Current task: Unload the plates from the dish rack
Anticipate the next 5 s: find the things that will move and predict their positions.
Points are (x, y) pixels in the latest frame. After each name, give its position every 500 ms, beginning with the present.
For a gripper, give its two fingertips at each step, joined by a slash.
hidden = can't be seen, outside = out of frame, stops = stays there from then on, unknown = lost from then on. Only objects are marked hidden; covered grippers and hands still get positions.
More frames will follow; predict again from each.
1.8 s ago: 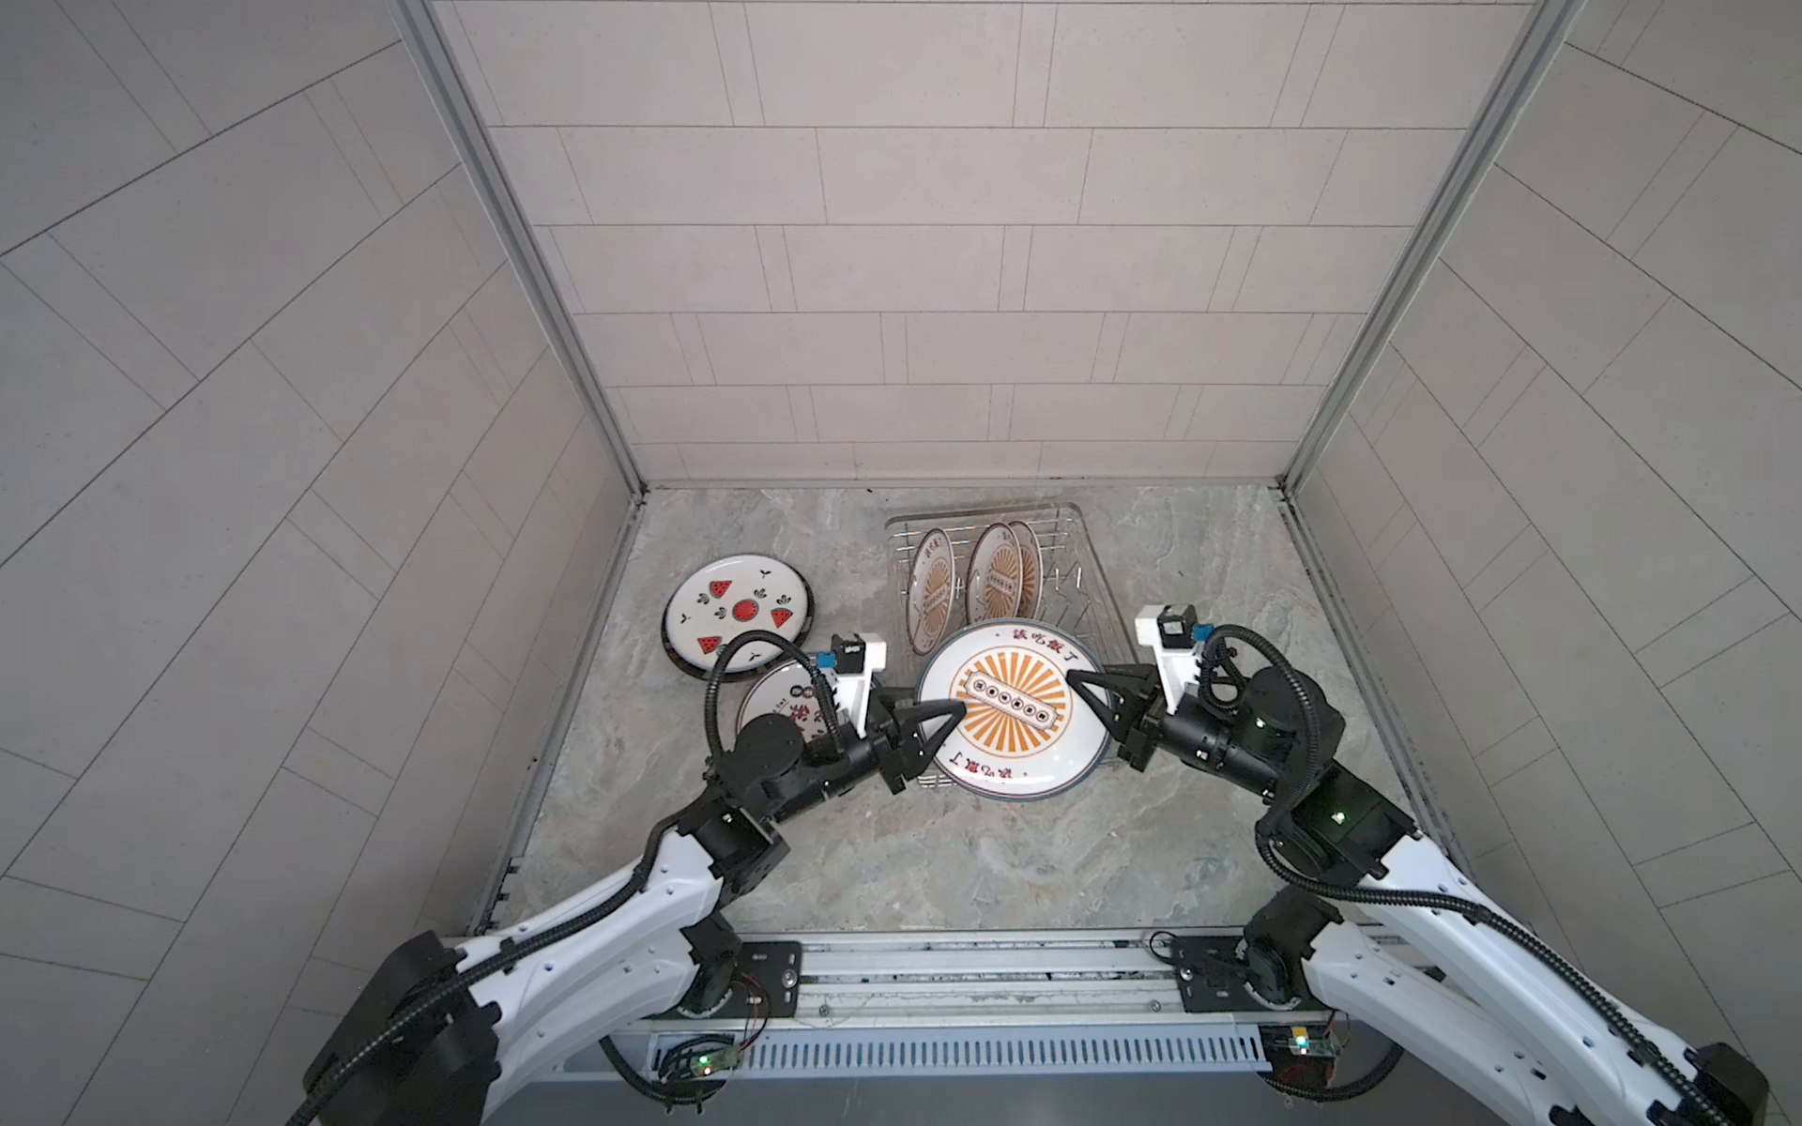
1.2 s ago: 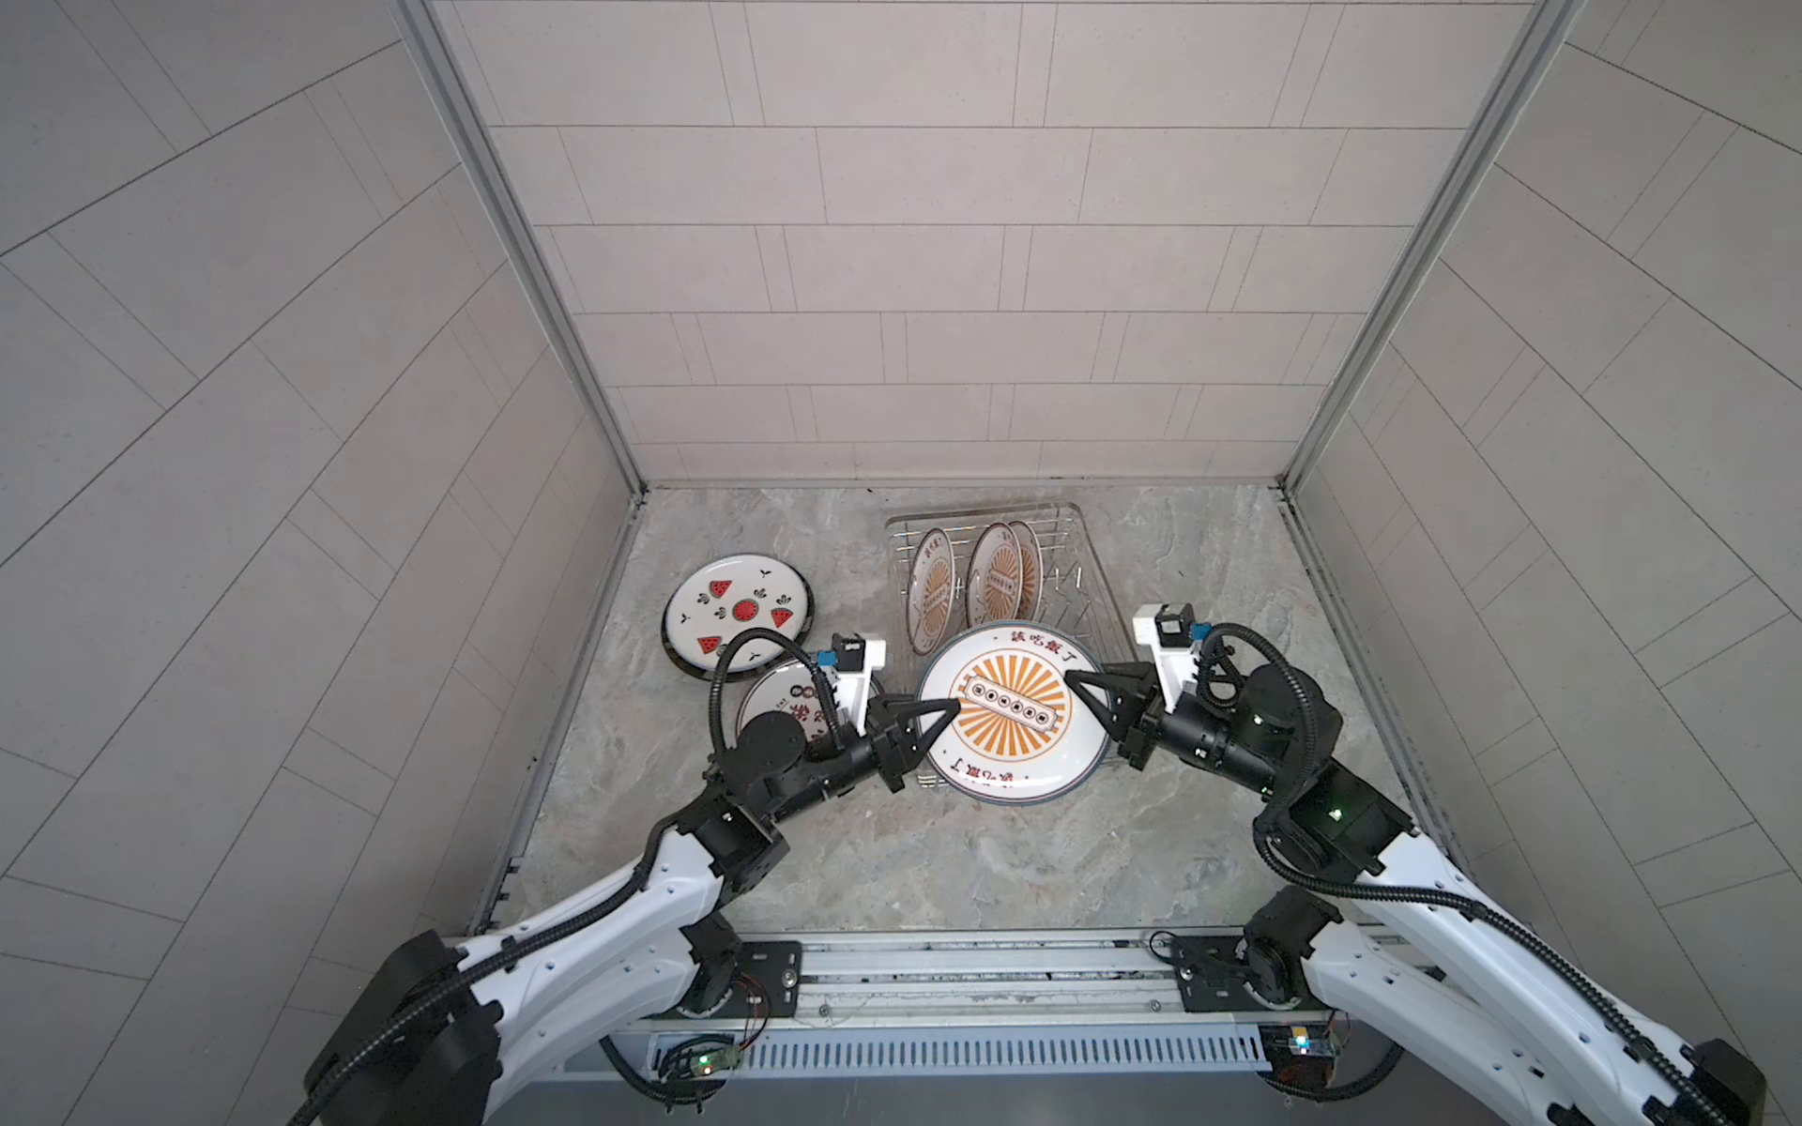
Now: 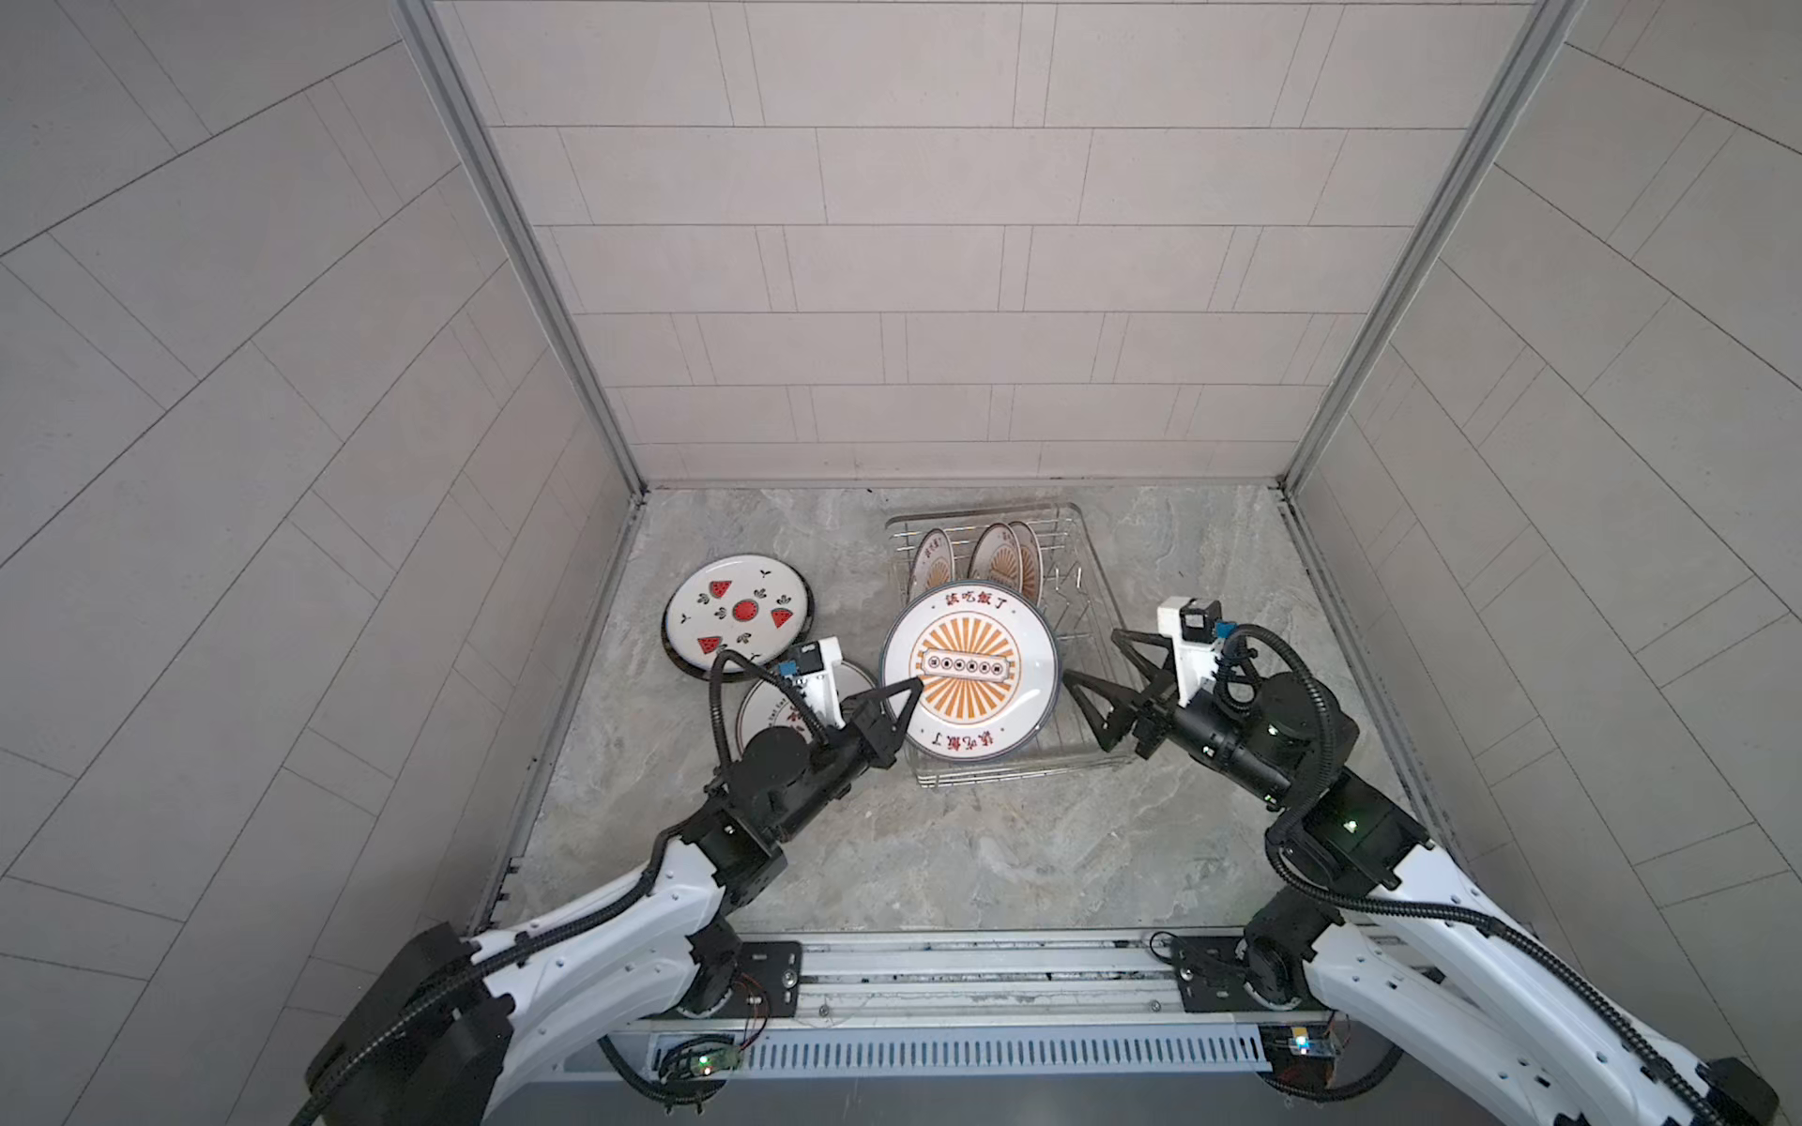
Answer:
large white plate with orange sunburst: (971, 670) (913, 676) (856, 682) (805, 693) (803, 711) (803, 719) stops
left gripper: (921, 681)/(918, 687) (871, 695)/(869, 702) (821, 709)/(820, 716) (777, 723)/(777, 732) (773, 740)/(775, 748) (771, 745)/(778, 756) (771, 744)/(784, 758) (770, 742)/(788, 760) (780, 706)/(797, 736) (799, 670)/(811, 710) (840, 656)/(841, 697)
right gripper: (1062, 676)/(1112, 636) (1008, 677)/(1055, 647) (955, 678)/(998, 658) (904, 681)/(943, 670) (898, 689)/(937, 676) (895, 692)/(935, 678) (895, 692)/(935, 678) (895, 692)/(935, 678) (921, 667)/(962, 659) (946, 635)/(987, 632) (946, 600)/(982, 599)

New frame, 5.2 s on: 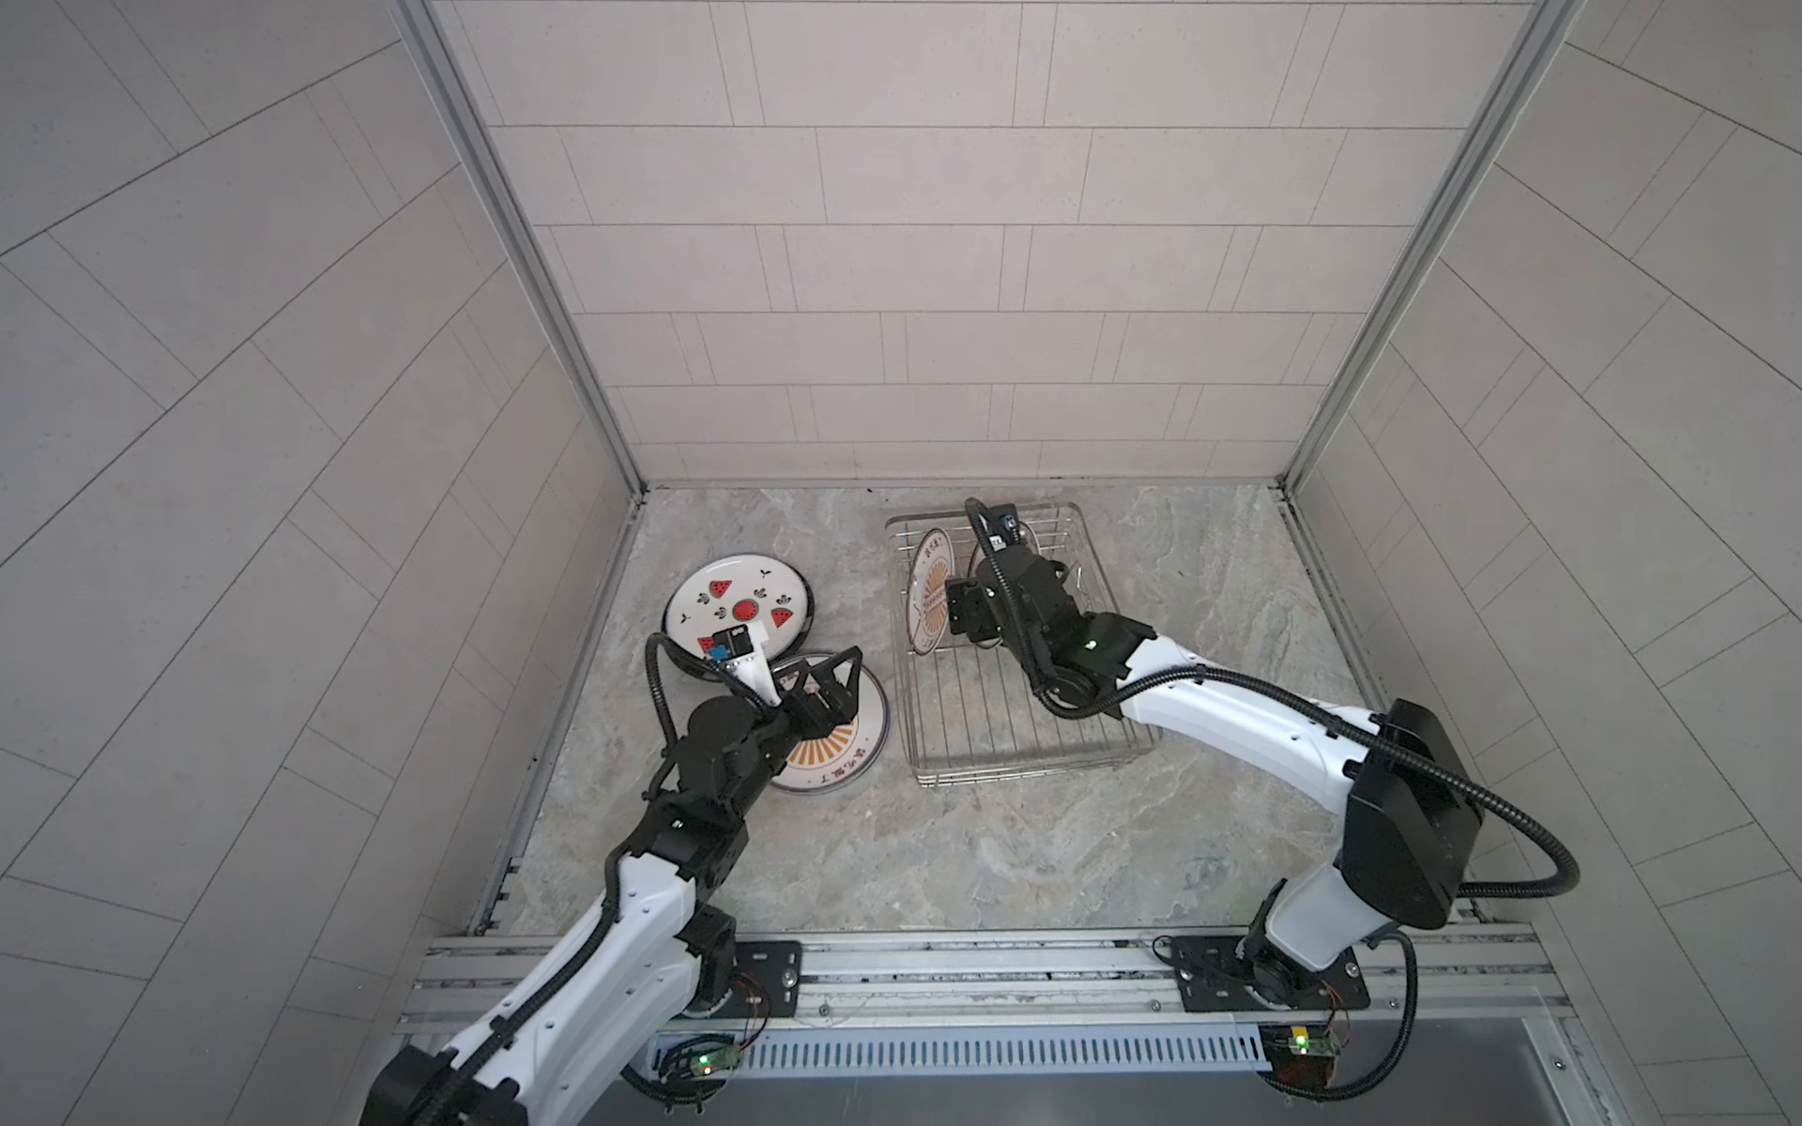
small white plate with orange sunburst: (932, 591) (932, 591) (932, 591) (932, 591) (932, 591) (937, 588) (949, 579) (976, 596) (1001, 619) (993, 641) (989, 671)
left gripper: (856, 650)/(853, 692) (887, 645)/(878, 687) (890, 639)/(881, 684) (873, 636)/(870, 683) (858, 641)/(858, 687) (857, 640)/(857, 687) (858, 641)/(858, 687) (876, 649)/(871, 692) (898, 658)/(886, 700) (920, 676)/(900, 709) (936, 675)/(917, 704)
right gripper: (946, 586)/(980, 586) (926, 569)/(957, 566) (918, 563)/(949, 563) (902, 559)/(933, 558) (889, 565)/(918, 562) (889, 566)/(912, 564) (908, 559)/(924, 561) (969, 578)/(980, 582) (1029, 601)/(1038, 607) (1021, 614)/(1033, 620) (1016, 636)/(1027, 642)

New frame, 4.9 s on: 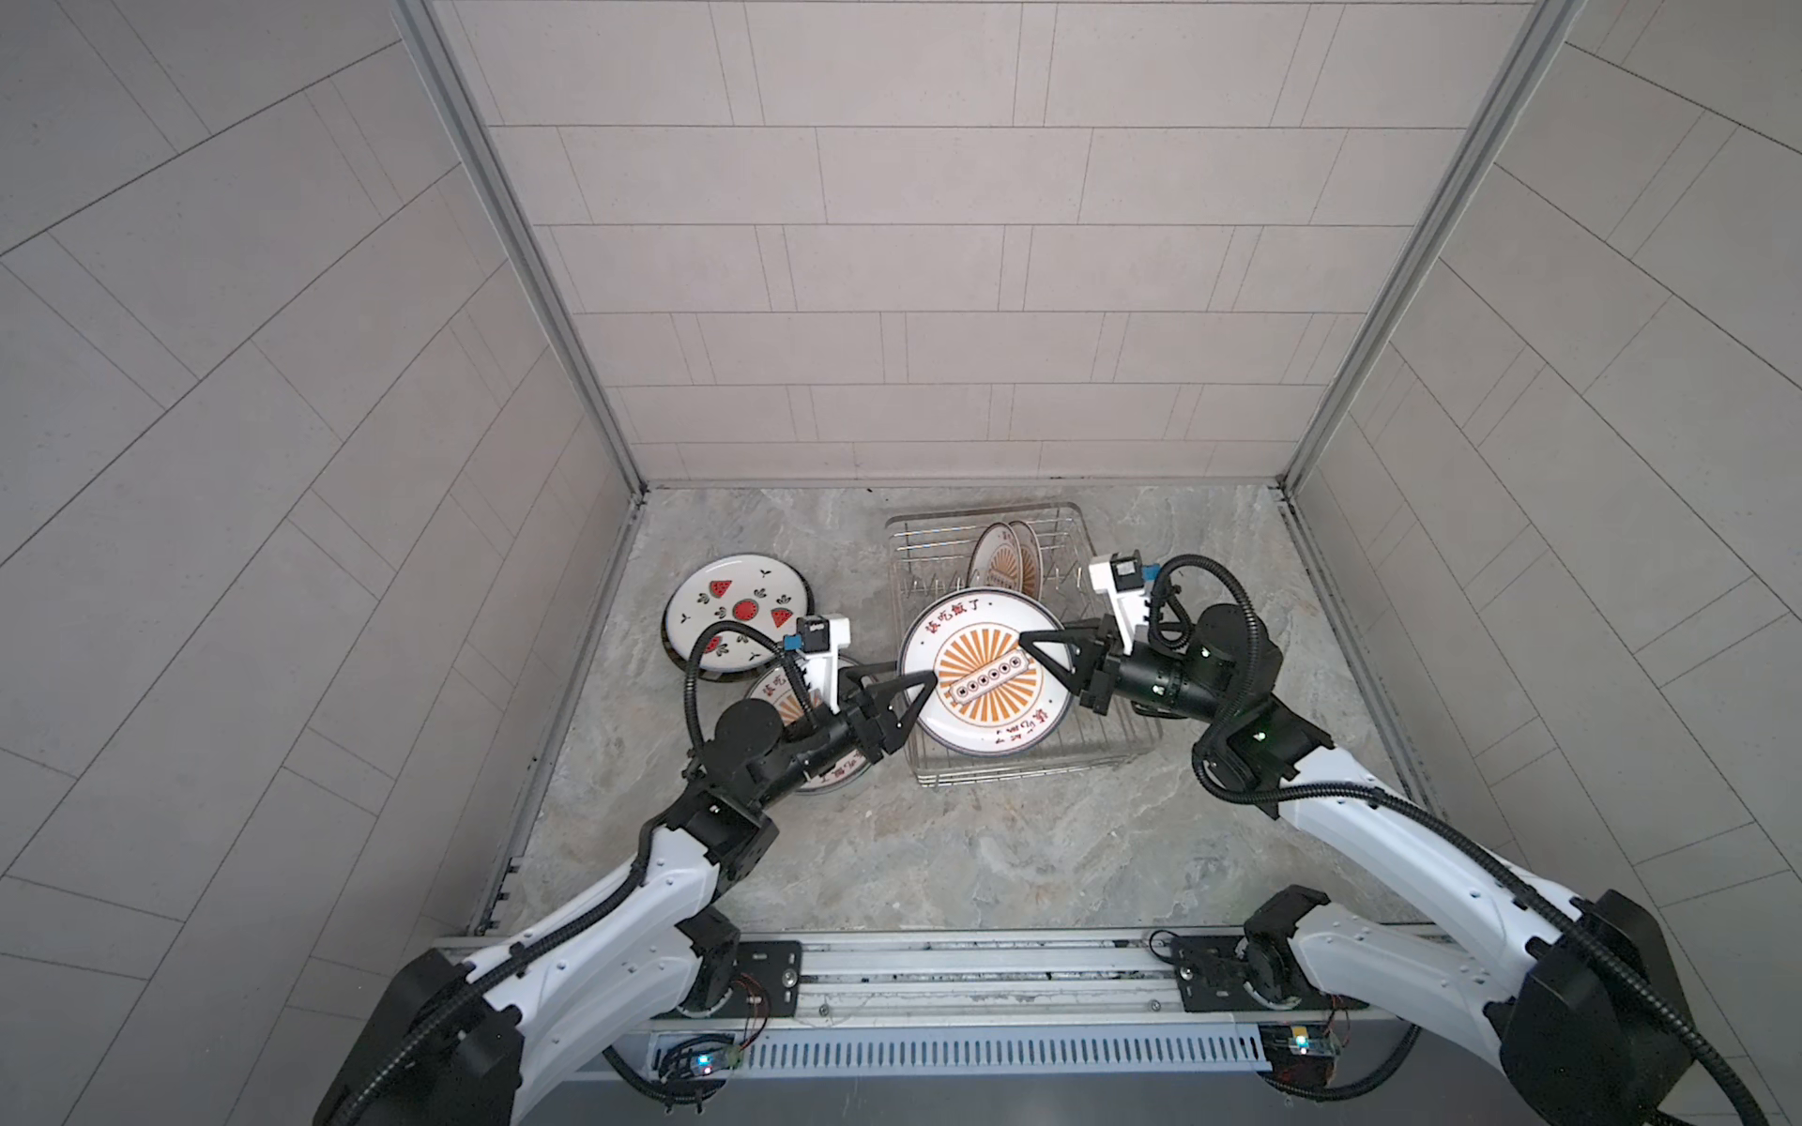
small white plate with orange sunburst: (988, 670) (993, 674) (996, 678) (978, 665) (951, 650) (881, 632) (819, 656) (797, 695) (800, 712) stops
left gripper: (935, 676)/(915, 707) (941, 673)/(927, 691) (945, 670)/(937, 675) (928, 663)/(921, 671) (901, 655)/(896, 663) (838, 647)/(835, 656) (780, 681)/(780, 690) (760, 718)/(763, 726) (766, 732)/(769, 740) stops
right gripper: (1017, 636)/(1028, 642) (1015, 635)/(1026, 640) (1013, 634)/(1026, 638) (1004, 648)/(1037, 629) (993, 661)/(1042, 621) (961, 658)/(1014, 621) (915, 662)/(966, 639) (890, 664)/(938, 645) (881, 678)/(926, 656) stops

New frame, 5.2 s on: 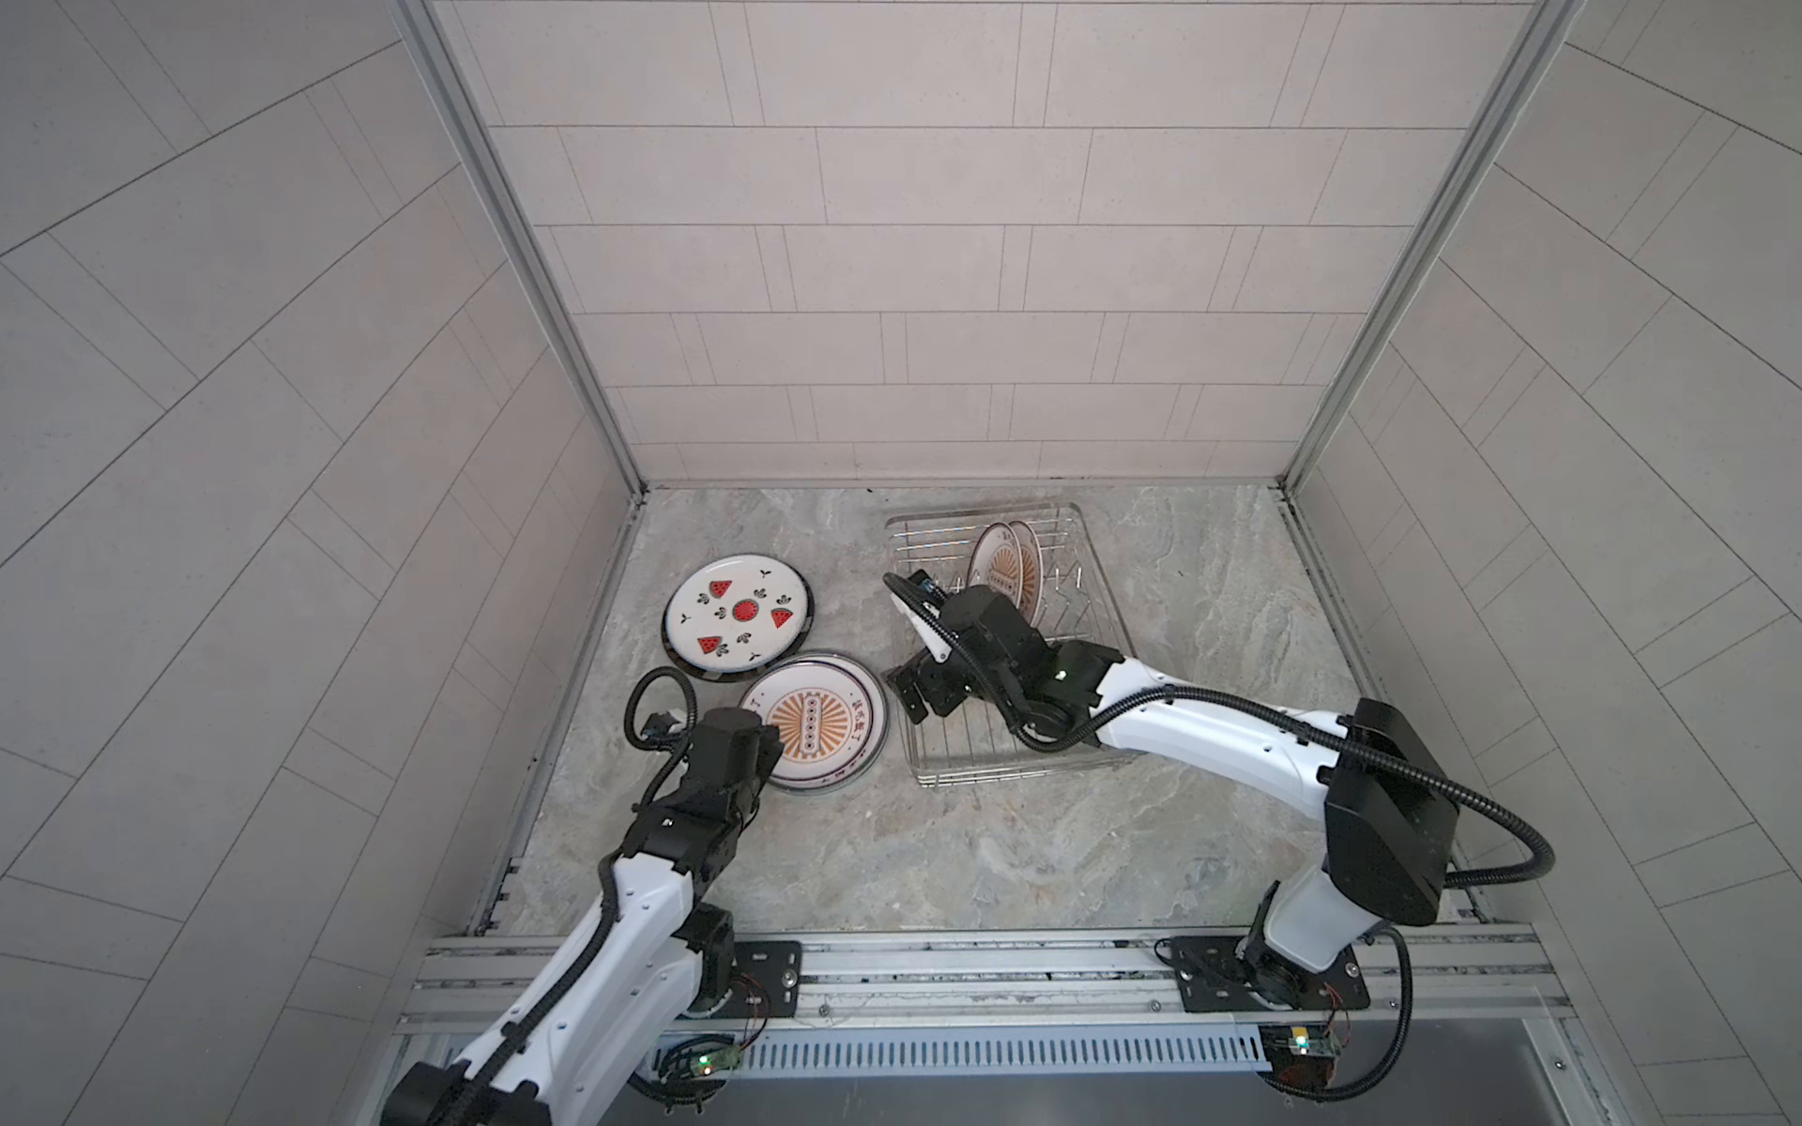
left gripper: (763, 721)/(783, 746) (759, 712)/(780, 743) (751, 685)/(778, 719) (822, 657)/(830, 697) (912, 642)/(897, 687) (946, 655)/(926, 698) (944, 650)/(926, 695) (937, 648)/(923, 693) stops
right gripper: (884, 676)/(926, 656) (892, 672)/(934, 654) (948, 644)/(988, 642) (988, 605)/(1024, 612) (1003, 573)/(1033, 580) (1004, 564)/(1029, 570) (998, 558)/(1023, 563) (989, 559)/(1013, 562) (981, 555)/(997, 558) (980, 555)/(992, 557) (996, 546)/(1007, 548)

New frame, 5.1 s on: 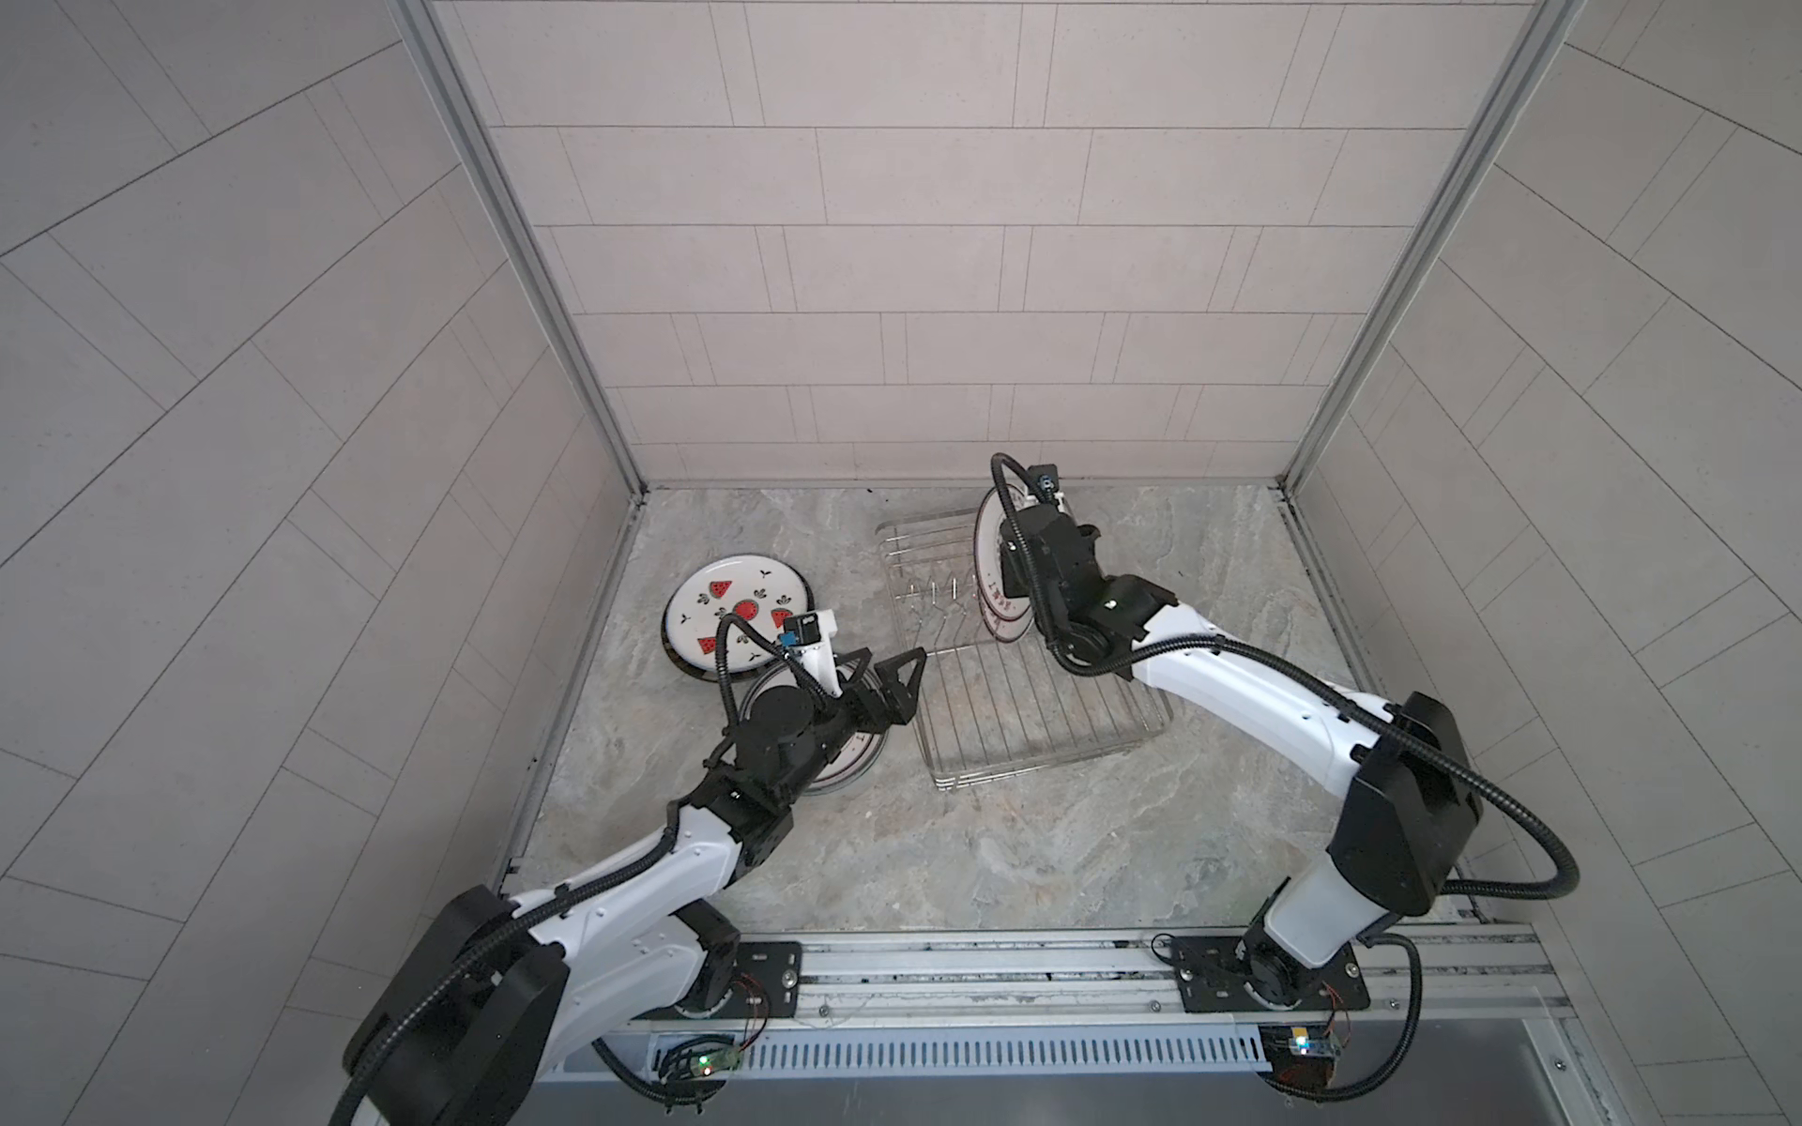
small white plate with orange sunburst: (1002, 555) (1021, 580) (1032, 607) (1020, 618) (1002, 642) (997, 657) (997, 664) (995, 660) (977, 649) (912, 643) (847, 636)
left gripper: (924, 650)/(912, 698) (930, 665)/(912, 709) (942, 667)/(917, 710) (951, 665)/(921, 710) (953, 670)/(925, 709) (952, 669)/(935, 692) (949, 667)/(940, 675) (947, 664)/(939, 672) (930, 659)/(925, 668) (875, 663)/(871, 672) (819, 667)/(816, 676)
right gripper: (1000, 543)/(1011, 546) (1048, 572)/(1057, 576) (1079, 586)/(1087, 592) (1071, 595)/(1080, 600) (1051, 613)/(1060, 618) (1045, 623)/(1053, 629) (1043, 629)/(1055, 632) (1032, 637)/(1070, 617) (1020, 646)/(1068, 603) (1001, 652)/(1052, 607) (983, 659)/(1036, 611)

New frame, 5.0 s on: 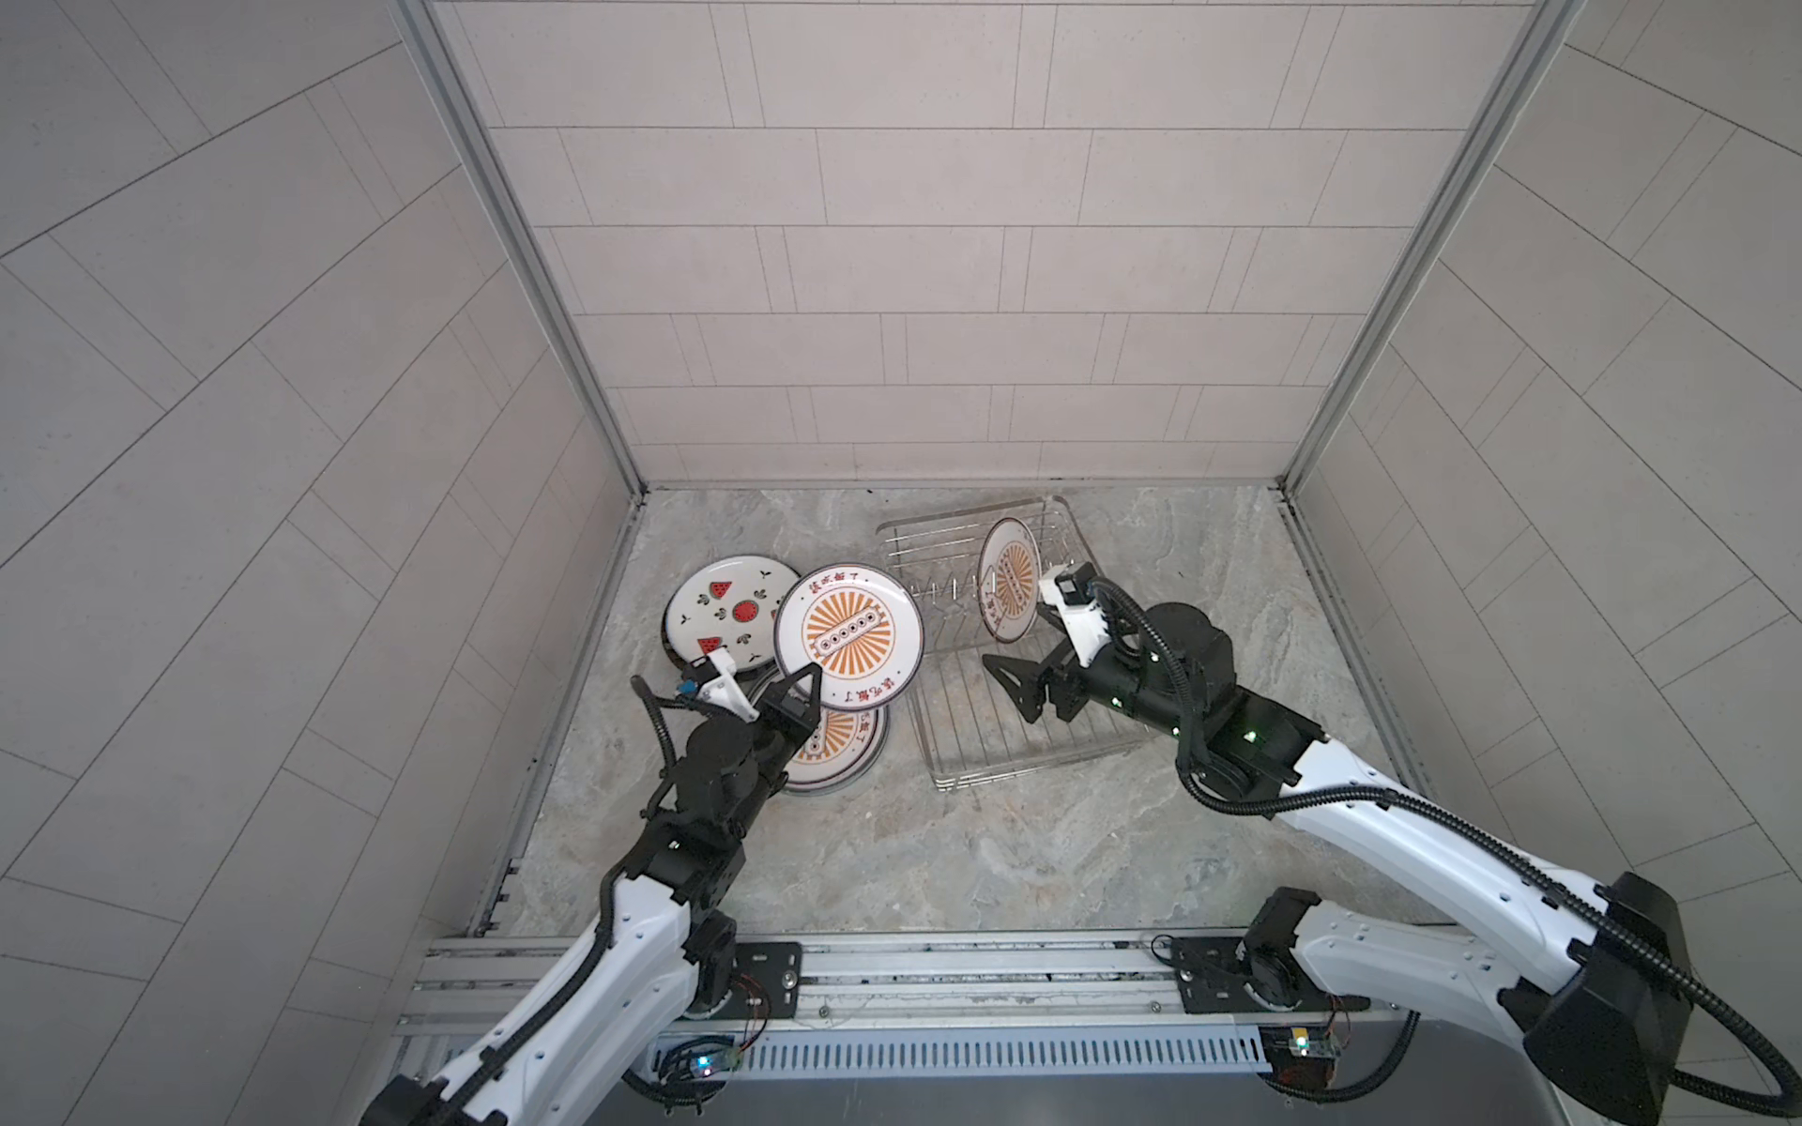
small white plate with orange sunburst: (847, 636) (825, 674) (802, 712) stops
left gripper: (819, 667)/(816, 676) (797, 702)/(797, 711) (774, 738)/(777, 746) (780, 727)/(790, 746) (772, 732)/(789, 749) (769, 728)/(789, 748) (770, 725)/(790, 745) (785, 708)/(802, 733) (828, 662)/(833, 701) (921, 633)/(909, 678) (949, 616)/(935, 664)
right gripper: (983, 659)/(1036, 611) (932, 673)/(986, 636) (881, 687)/(935, 662) (881, 687)/(935, 662) (881, 687)/(935, 662) (882, 686)/(935, 661) (885, 683)/(937, 660) (915, 657)/(963, 641) (1000, 583)/(1039, 588) (1019, 560)/(1048, 566) (1011, 546)/(1036, 552)

